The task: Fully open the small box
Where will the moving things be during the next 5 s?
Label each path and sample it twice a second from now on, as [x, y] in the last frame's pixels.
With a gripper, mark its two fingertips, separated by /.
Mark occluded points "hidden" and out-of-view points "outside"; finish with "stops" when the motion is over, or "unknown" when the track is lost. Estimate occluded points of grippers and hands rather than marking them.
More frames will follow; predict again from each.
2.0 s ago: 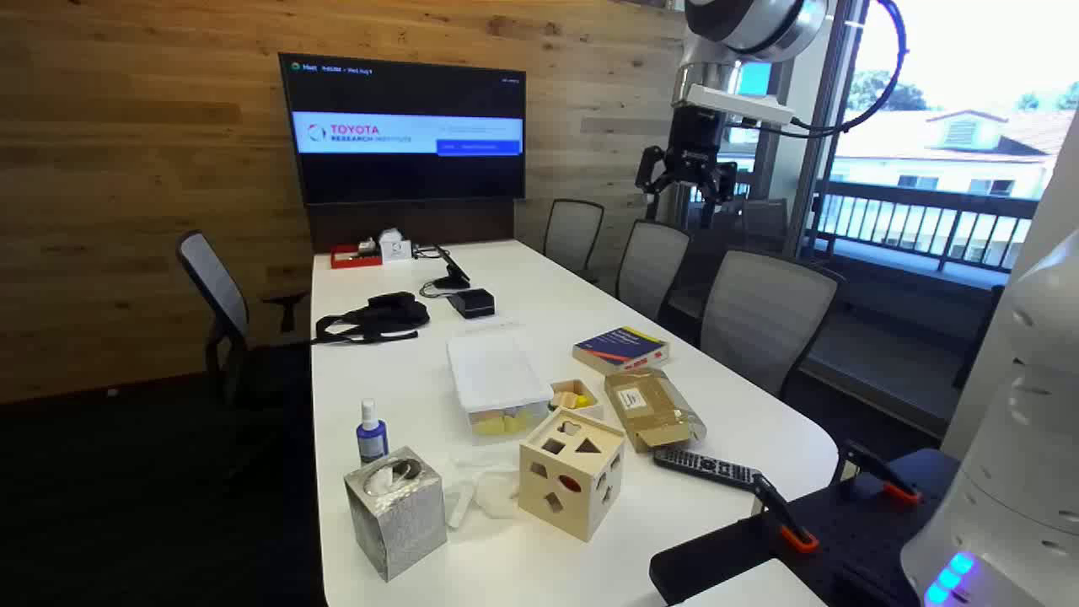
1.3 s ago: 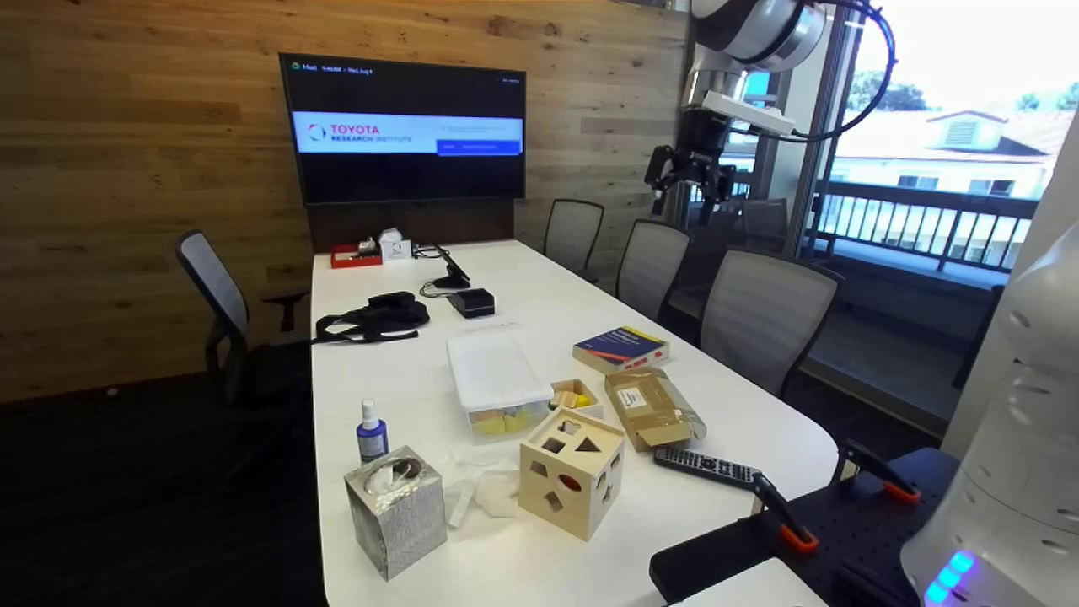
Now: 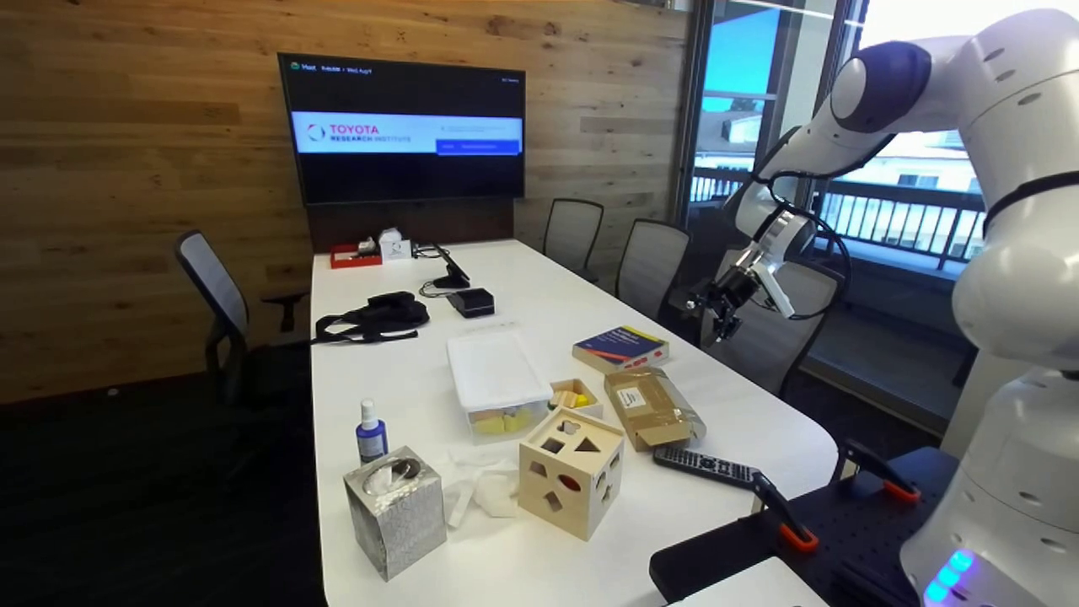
small brown cardboard box: [652, 410] [652, 410] [652, 410] [651, 410] [648, 408] [646, 401] [640, 398] [634, 399] [629, 401] stops
gripper: [705, 347]/[686, 322] [694, 378]/[674, 353] [691, 402]/[668, 379] [687, 411]/[663, 387] [667, 404]/[647, 377] [671, 376]/[655, 350] [644, 374]/[632, 345] [623, 388]/[611, 360] [611, 395]/[596, 373] [609, 408]/[592, 391] [614, 424]/[598, 406]

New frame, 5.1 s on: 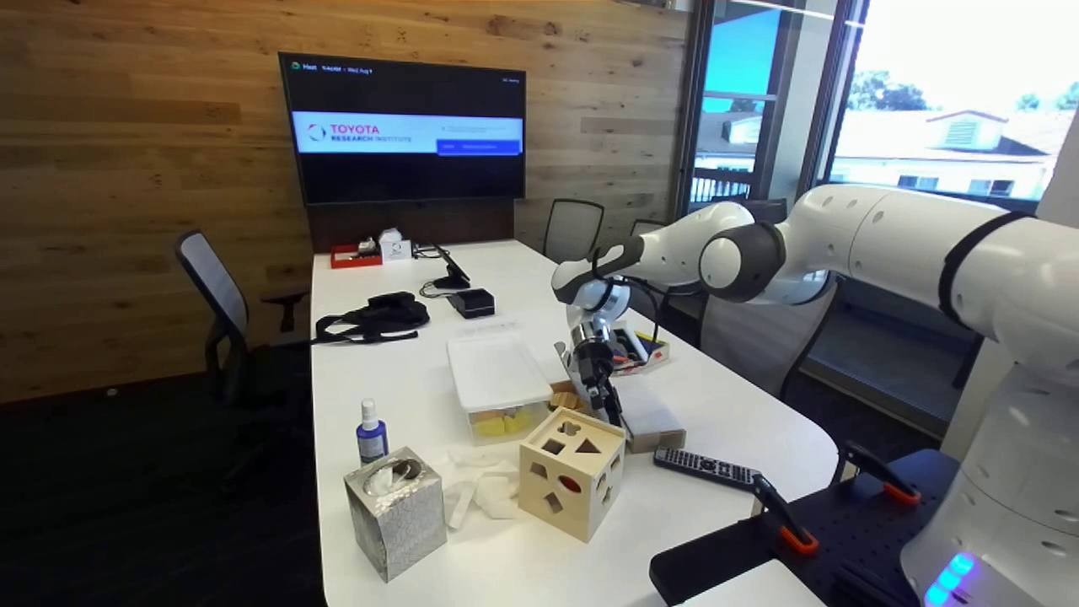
gripper: [615, 429]/[599, 410] [619, 438]/[602, 418] [638, 443]/[620, 423] [632, 423]/[616, 403] [620, 387]/[606, 370] [599, 382]/[584, 371] [581, 389]/[564, 384] [580, 409]/[562, 406] [581, 407]/[562, 405] [583, 372]/[564, 367] [590, 330]/[568, 324]

